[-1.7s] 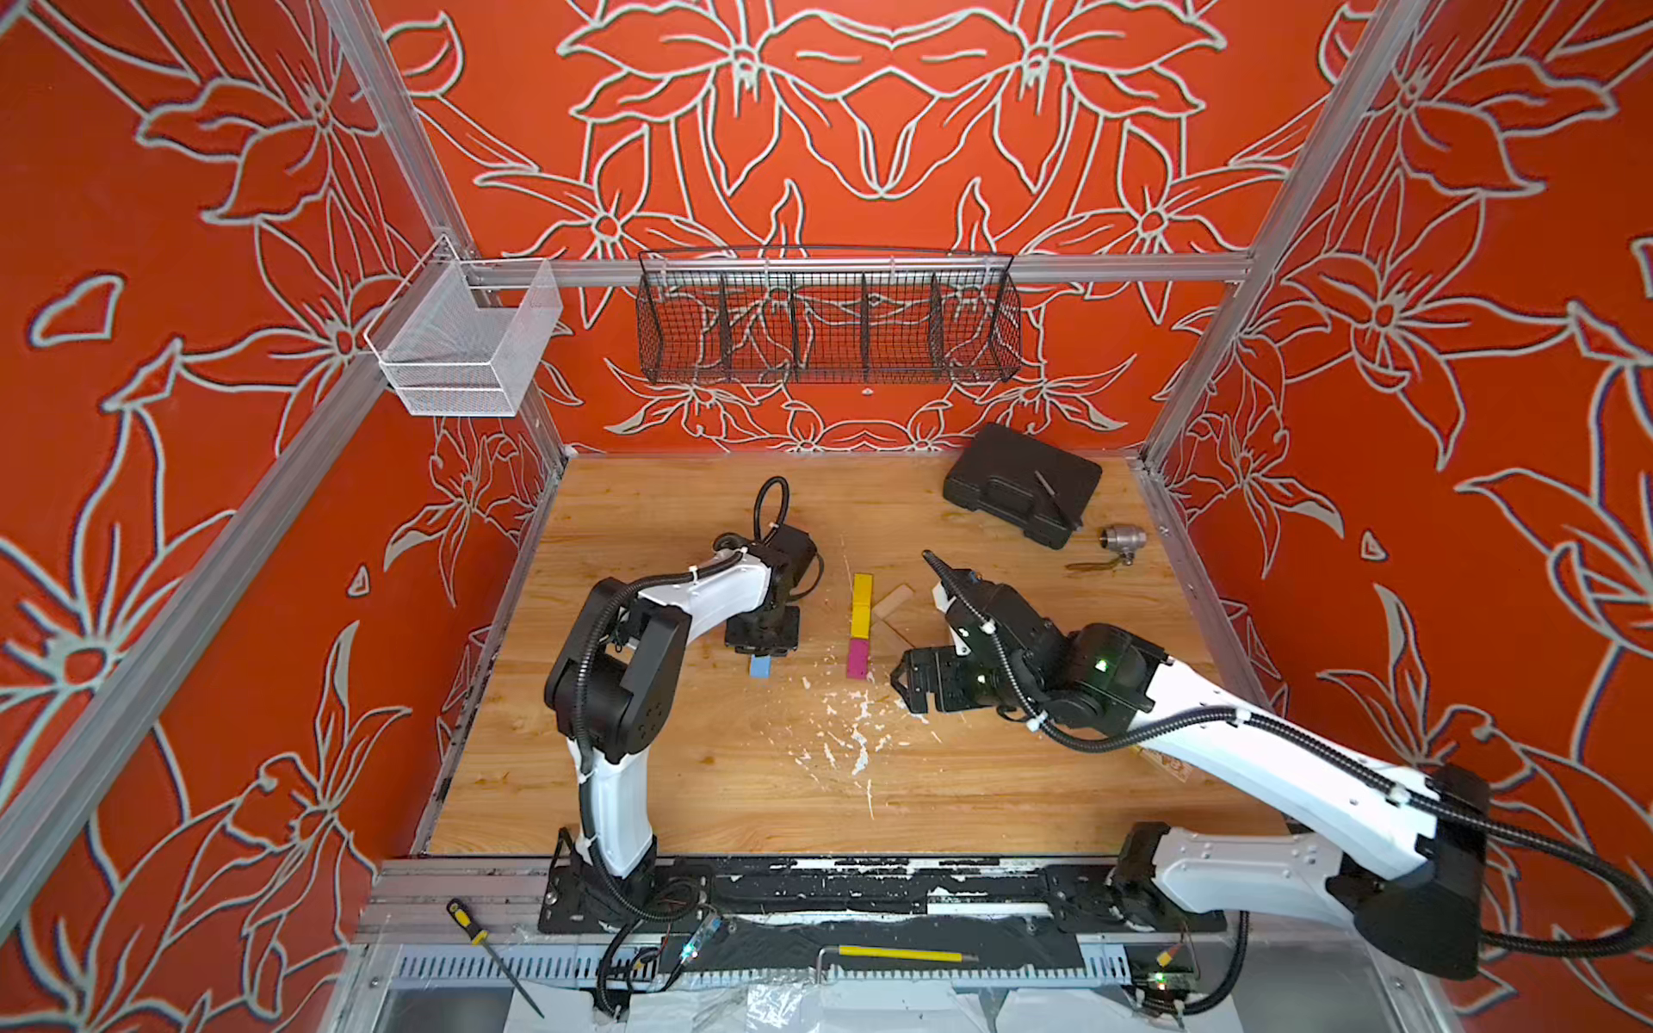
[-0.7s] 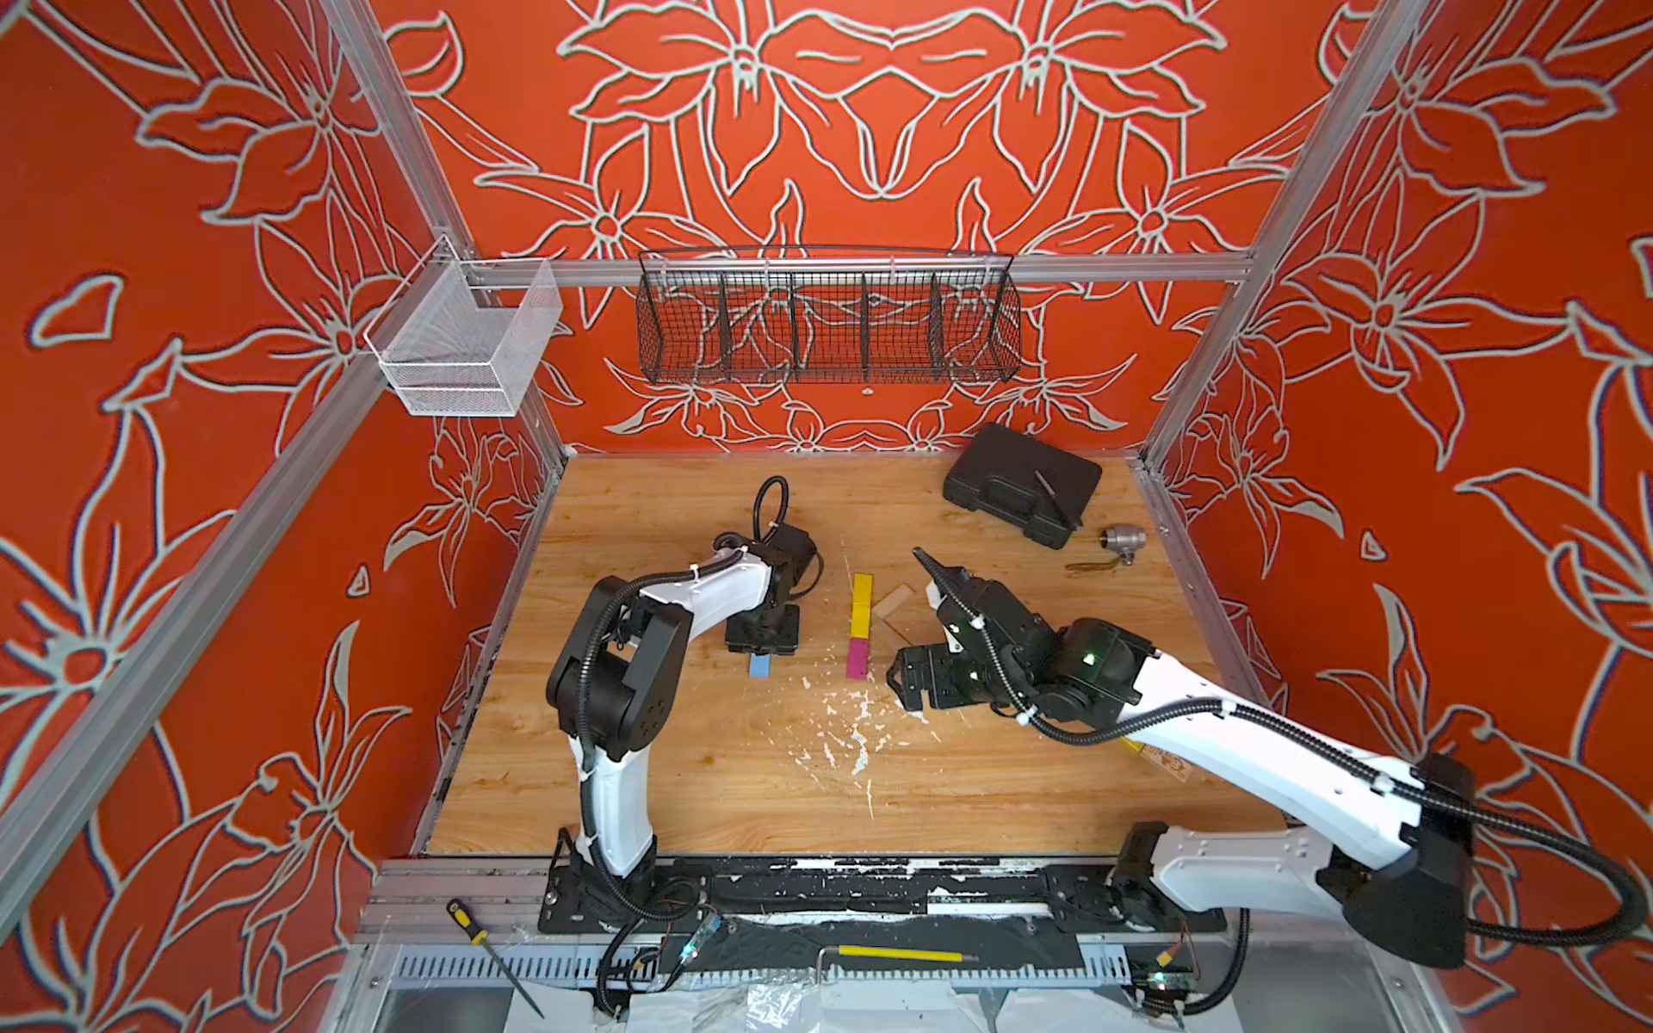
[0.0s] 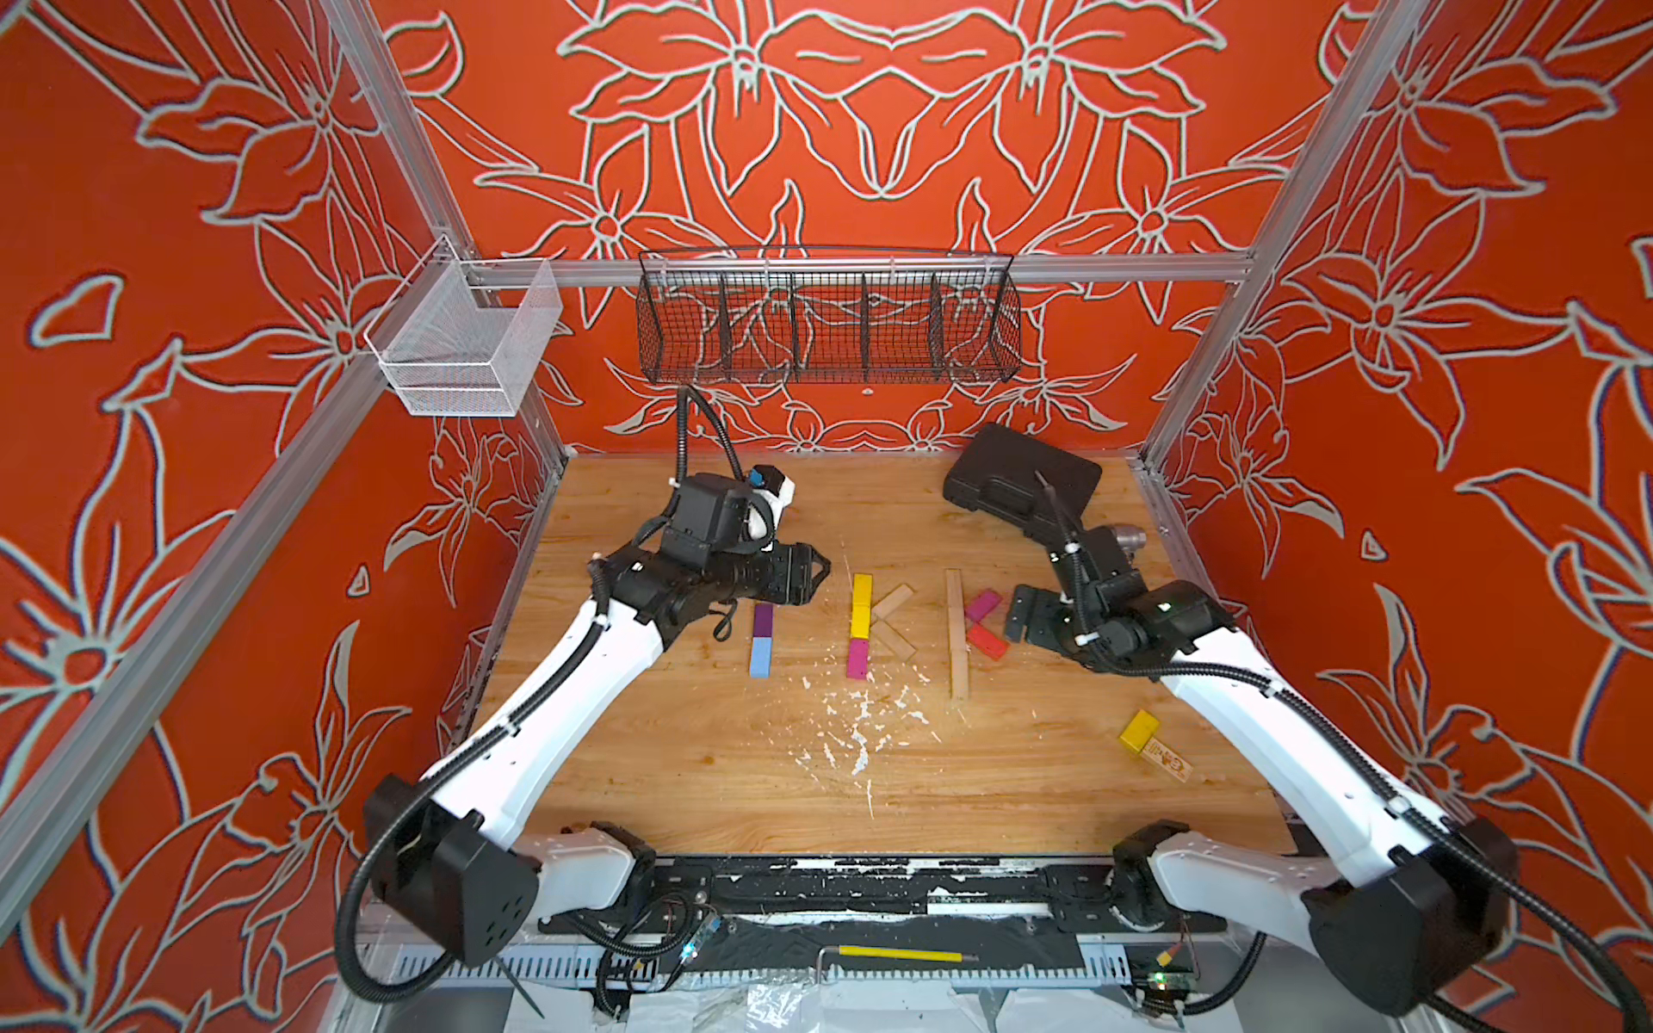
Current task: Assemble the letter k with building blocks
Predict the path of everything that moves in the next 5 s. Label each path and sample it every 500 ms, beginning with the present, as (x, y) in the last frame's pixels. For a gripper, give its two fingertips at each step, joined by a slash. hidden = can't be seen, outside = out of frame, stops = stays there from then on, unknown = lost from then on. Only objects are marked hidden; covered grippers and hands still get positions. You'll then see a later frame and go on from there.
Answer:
small yellow block: (1139, 731) (1138, 732) (1136, 733) (1134, 713) (1136, 715) (1122, 701) (1118, 704) (1120, 709) (1070, 685) (943, 622) (880, 615)
left gripper: (811, 597)/(829, 563) (821, 642)/(861, 608) (832, 687)/(894, 653) (832, 687)/(894, 653) (832, 684)/(894, 651) (832, 683)/(890, 649) (830, 682)/(885, 646) (825, 680)/(879, 644) (810, 661)/(857, 625) (783, 617)/(811, 578) (777, 611)/(800, 571)
right gripper: (1015, 594)/(1005, 635) (1064, 646)/(1078, 701) (1113, 697)/(1152, 767) (1100, 674)/(1136, 736) (1131, 687)/(1168, 744) (1116, 672)/(1146, 719) (1104, 677)/(1136, 717) (1106, 690)/(1138, 722) (1059, 672)/(1089, 700) (938, 609)/(963, 643) (873, 604)/(900, 635)

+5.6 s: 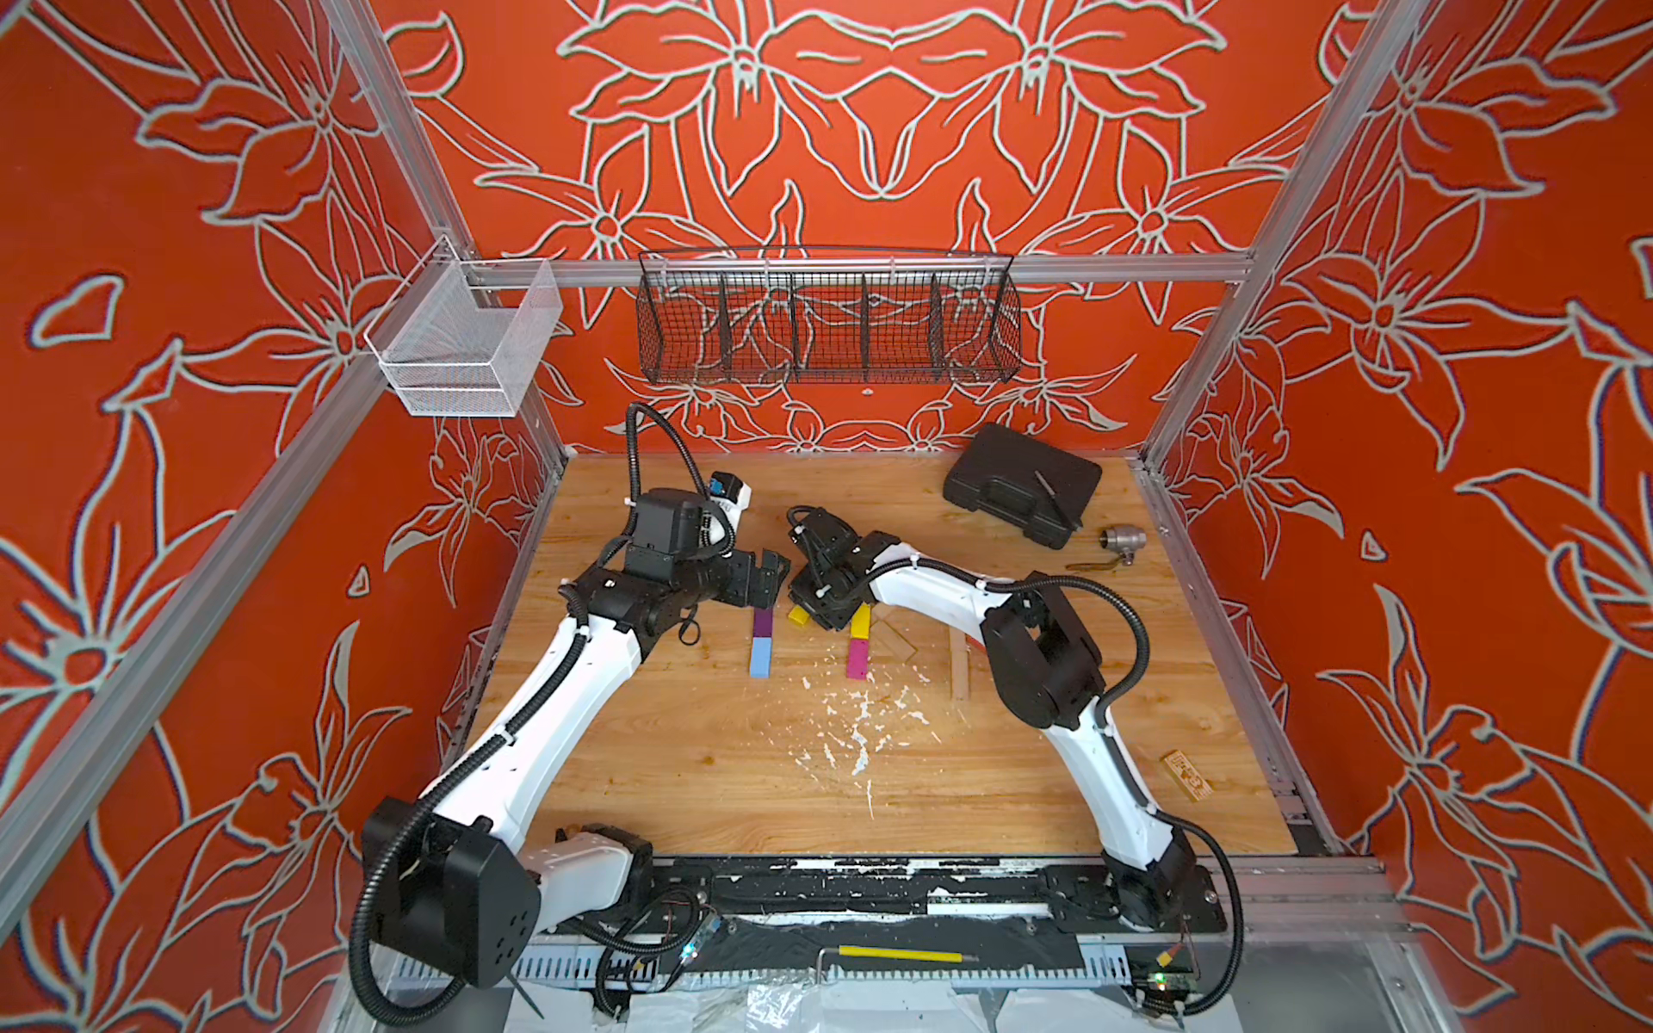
left gripper: (770, 604)/(788, 563) (769, 594)/(785, 557) (776, 587)/(796, 571) (790, 595)/(819, 604) (789, 593)/(817, 605) (786, 595)/(815, 609) stops
right gripper: (796, 597)/(824, 625) (849, 587)/(874, 620) (959, 615)/(980, 657) (989, 695)/(1021, 740) (965, 710)/(1001, 748) (963, 705)/(998, 743) (968, 699)/(1003, 740) (968, 696)/(1001, 736) stops

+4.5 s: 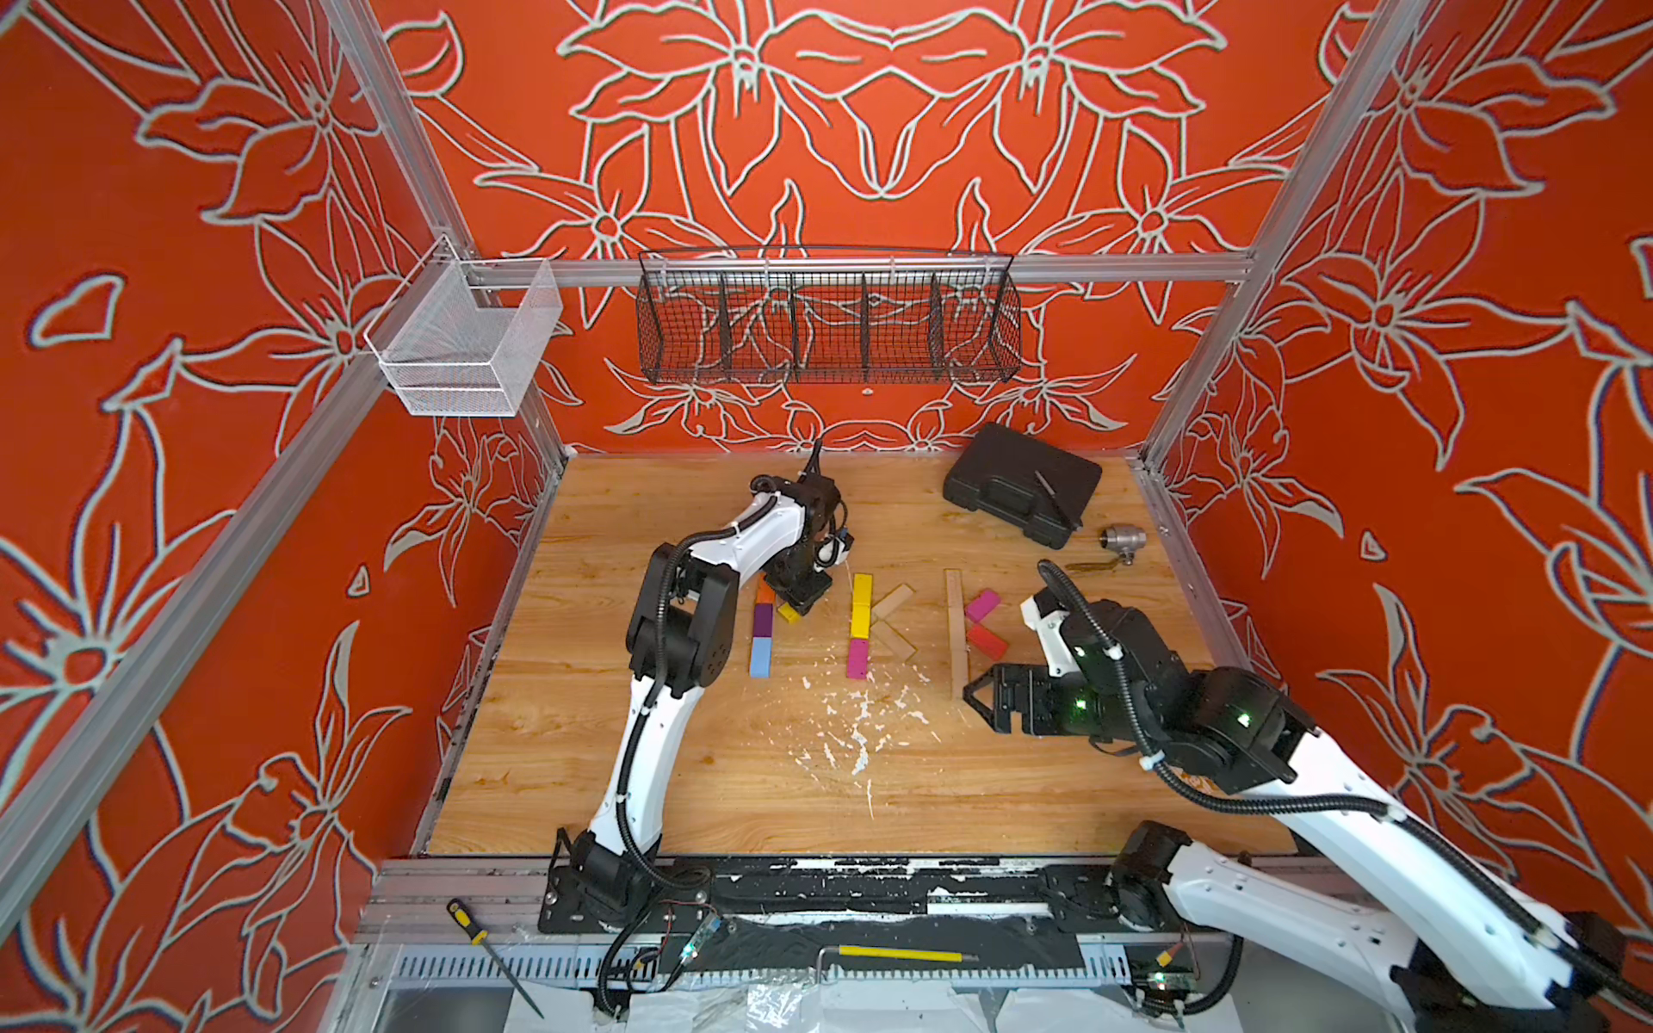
left gripper: (777, 594)/(803, 615) (777, 594)/(803, 615) (777, 594)/(803, 615) (777, 594)/(803, 615) (777, 594)/(803, 615) (777, 594)/(803, 615) (777, 593)/(804, 615) (781, 598)/(817, 619) (810, 642)/(862, 641) (839, 687)/(907, 664) (842, 690)/(909, 668)
right gripper: (963, 692)/(994, 728) (963, 692)/(994, 728) (962, 690)/(994, 728) (961, 690)/(994, 728) (961, 690)/(994, 728) (961, 690)/(994, 728) (961, 690)/(994, 728) (978, 690)/(1013, 730) (1066, 692)/(1104, 740) (1154, 695)/(1196, 749) (1149, 702)/(1194, 763)

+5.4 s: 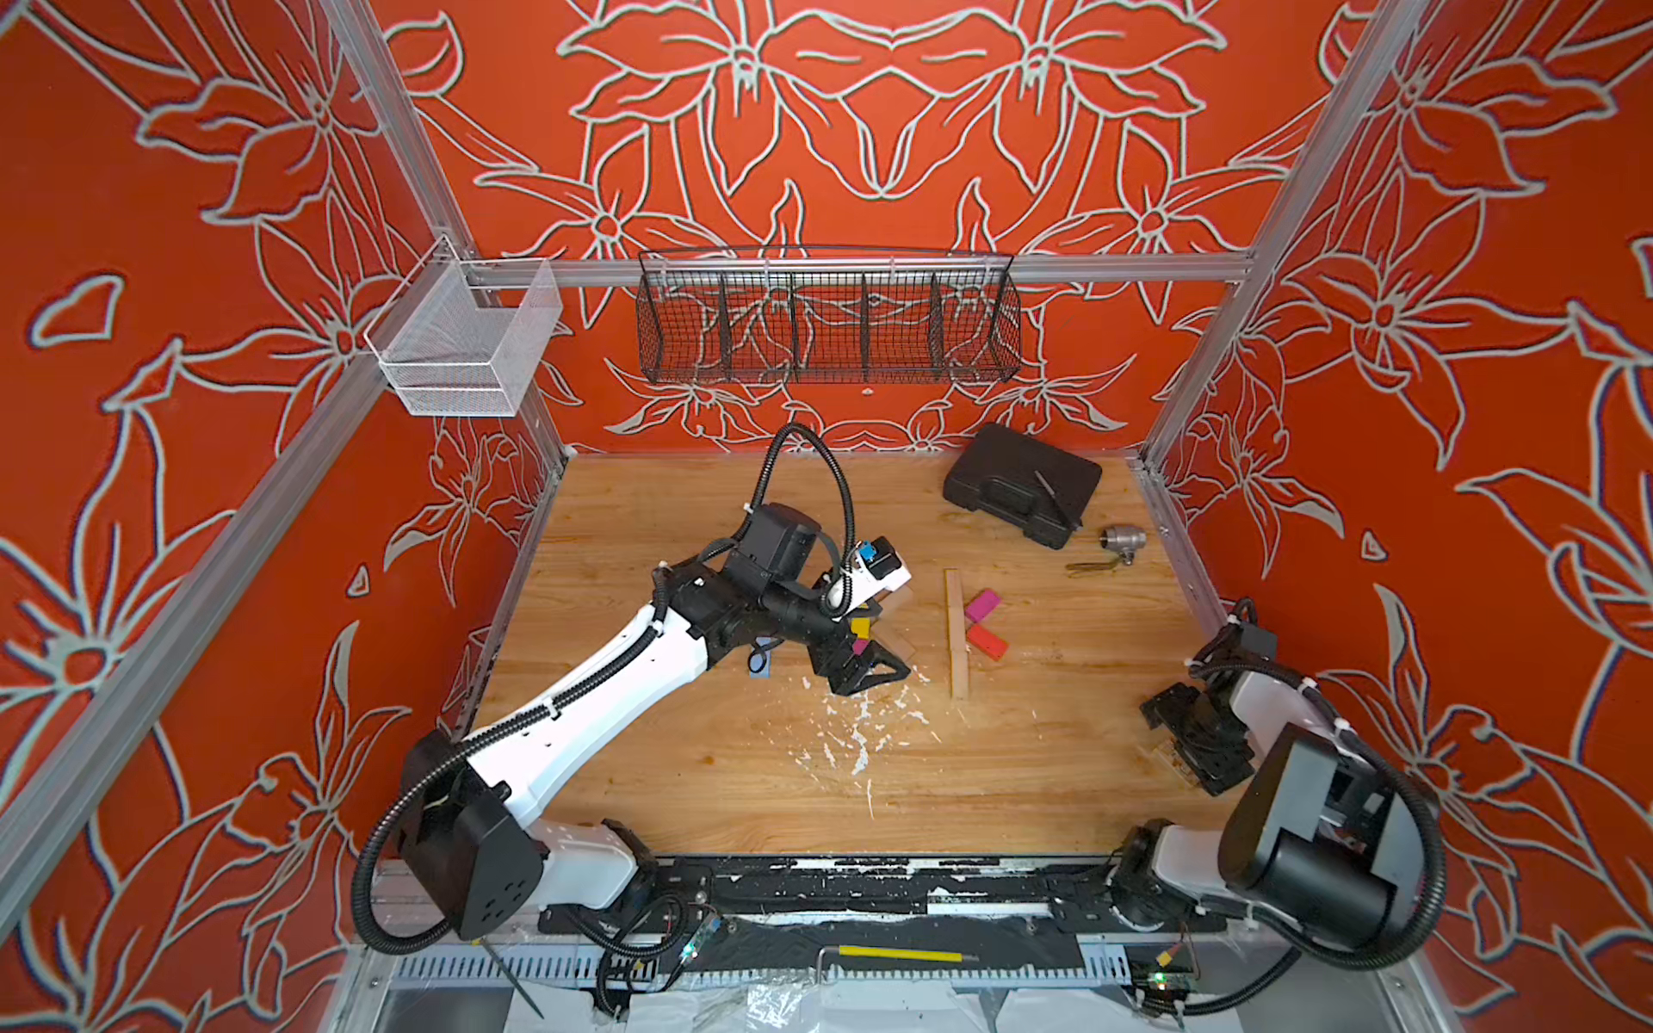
printed wooden block: (1188, 764) (1168, 749) (1108, 700) (1046, 674) (1046, 674) (1048, 673) (1051, 672) (1054, 673) (1047, 664) (988, 627) (866, 628)
left gripper: (845, 692)/(912, 671) (837, 687)/(896, 661) (829, 669)/(883, 638) (829, 669)/(883, 635) (817, 687)/(877, 657) (807, 699)/(872, 670) (802, 705)/(867, 676) (793, 716)/(860, 686) (780, 712)/(841, 677) (741, 683)/(771, 640) (711, 634)/(714, 590)
right gripper: (1144, 708)/(1193, 775) (1147, 708)/(1193, 770) (1092, 677)/(1136, 726) (1062, 651)/(1108, 705) (1058, 662)/(1095, 700) (1050, 671)/(1078, 697) (1042, 670)/(1070, 692) (1043, 669)/(1068, 692) (1035, 661)/(1061, 685) (980, 620)/(1008, 650) (857, 624)/(883, 650)

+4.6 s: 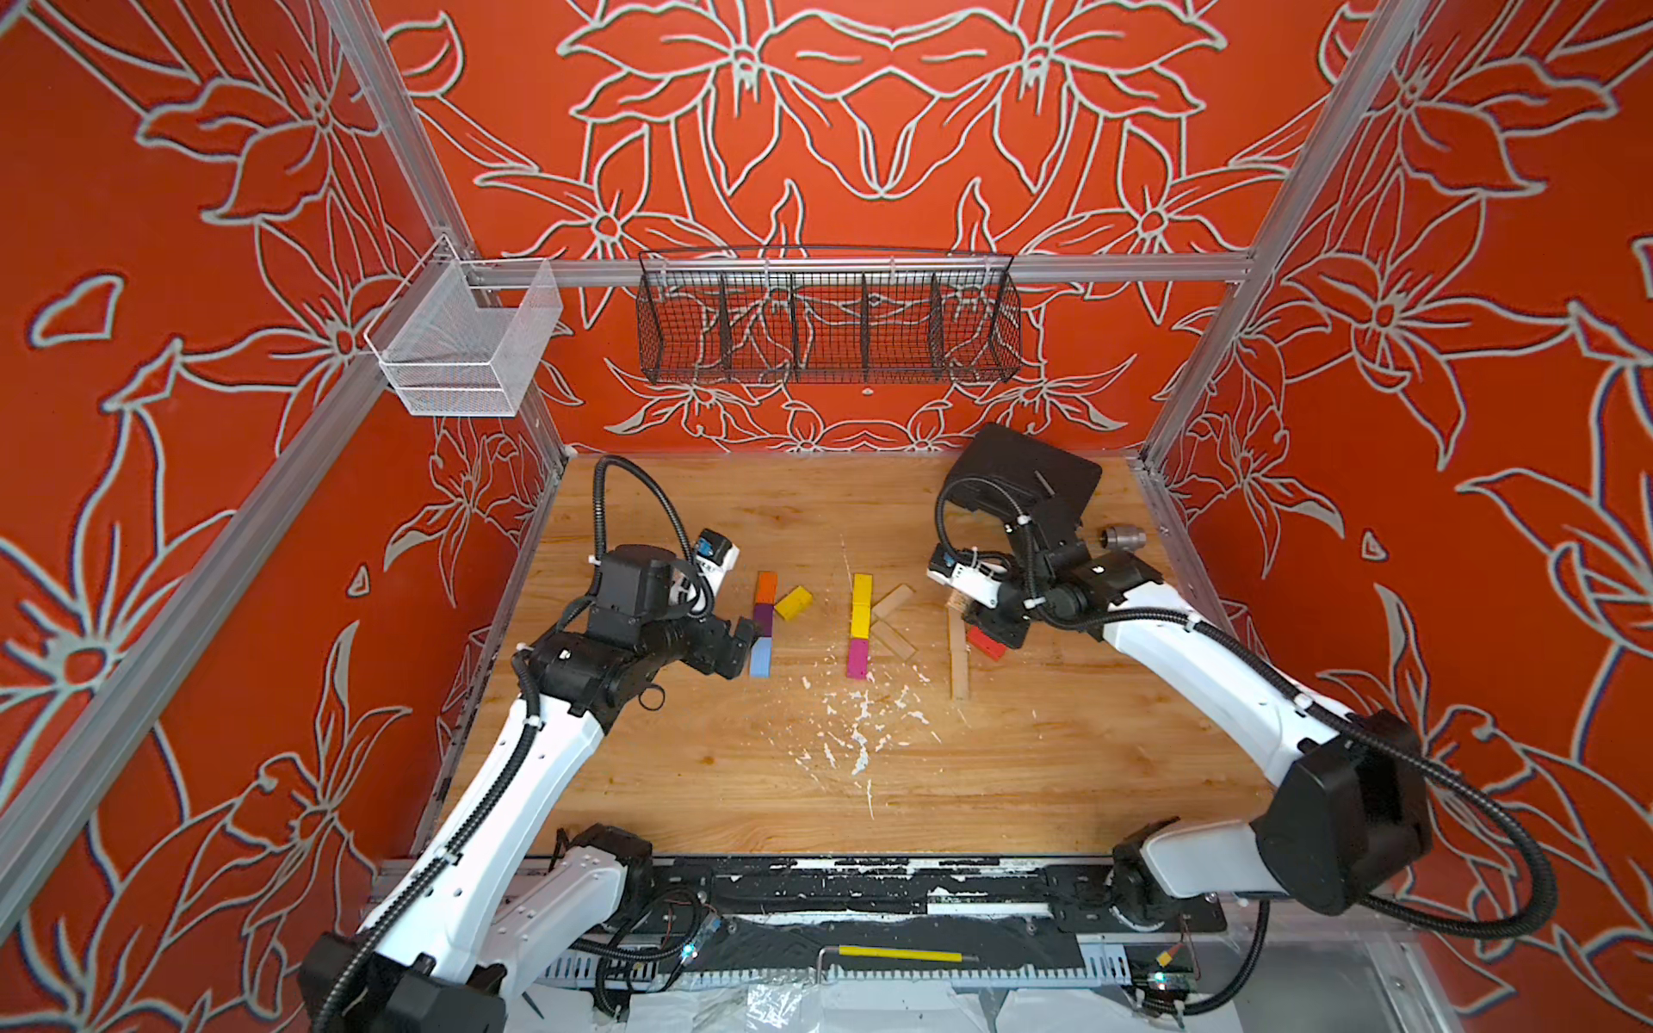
printed wooden block: (976, 620) (839, 631) (807, 634) (801, 635) stops
left gripper: (733, 677)/(757, 633) (705, 623)/(703, 579) (697, 615)/(690, 572) (694, 620)/(686, 576) (696, 632)/(700, 586) (705, 647)/(727, 598) (708, 648)/(733, 599) stops
right gripper: (968, 612)/(997, 643) (829, 627)/(855, 652) (796, 632)/(821, 654) (789, 634)/(815, 655) (789, 634)/(815, 657) (796, 632)/(821, 658) (793, 630)/(819, 656) (788, 629)/(814, 655) (784, 626)/(810, 652) (783, 625)/(808, 651) (834, 615)/(855, 647)

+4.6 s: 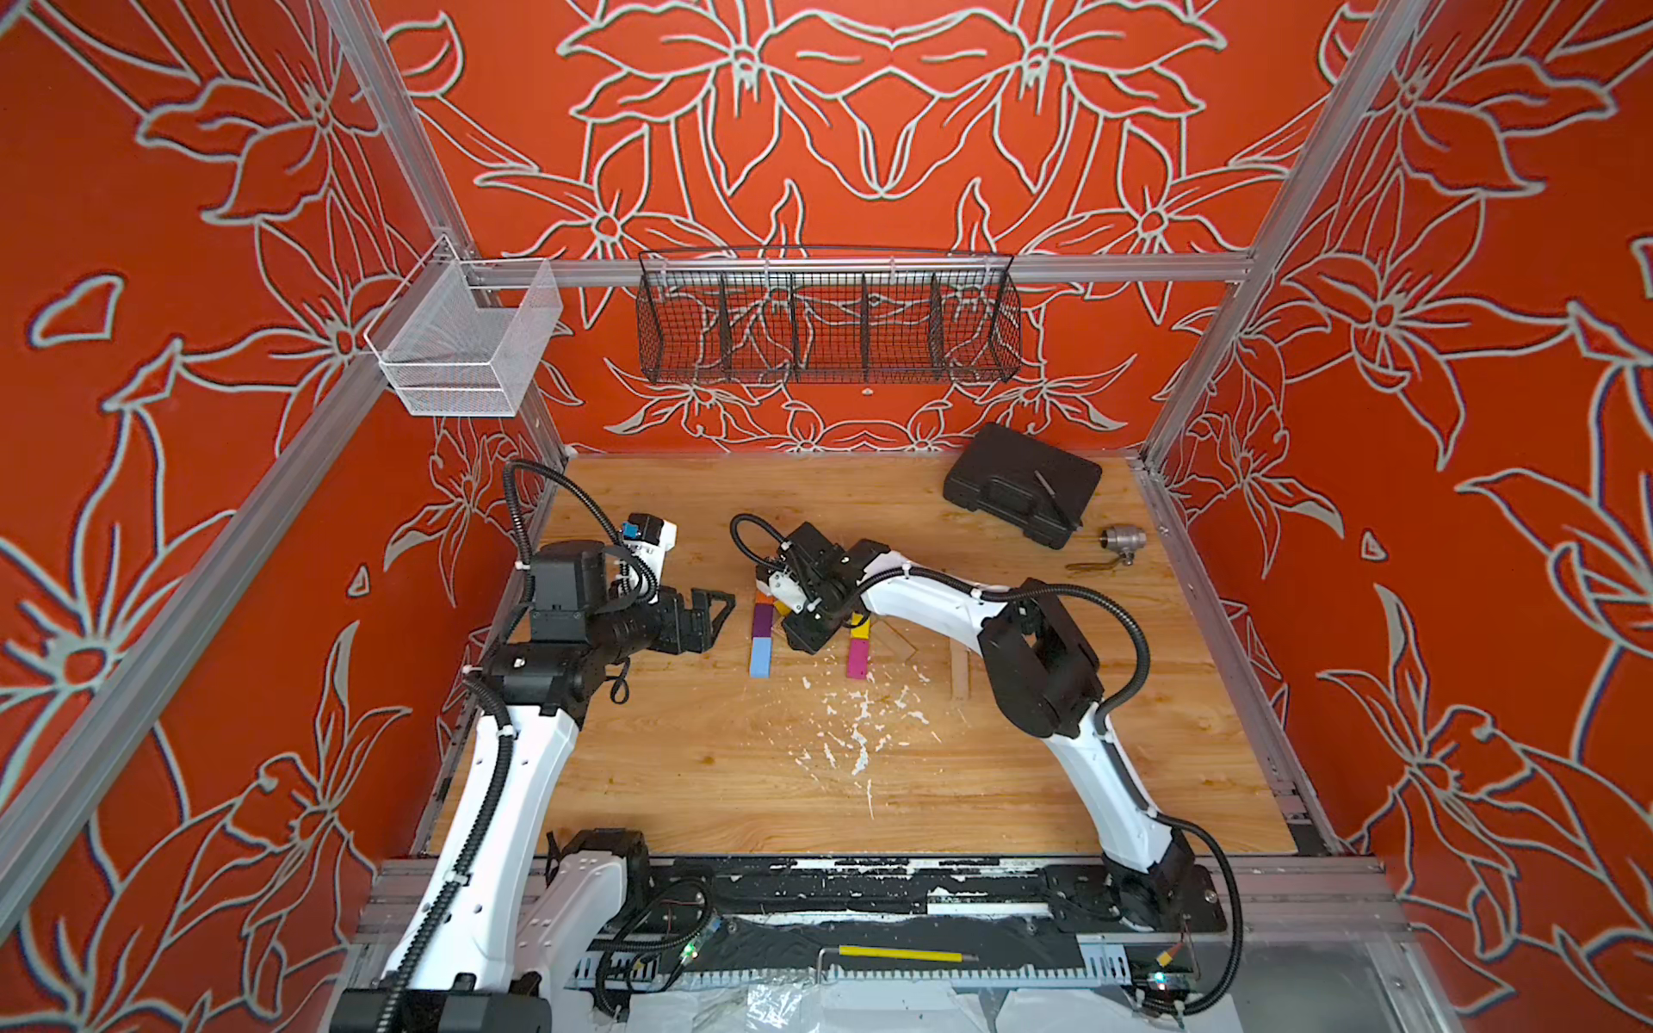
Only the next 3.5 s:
left gripper: (708, 648)/(733, 599) (721, 646)/(740, 598) (734, 645)/(747, 597) (746, 643)/(754, 597) (726, 658)/(727, 614) (712, 663)/(709, 622) stops
right gripper: (783, 625)/(808, 651) (846, 613)/(866, 646) (910, 601)/(924, 640) (974, 589)/(982, 635) (1017, 610)/(1019, 651) (1044, 616)/(1041, 656) stops

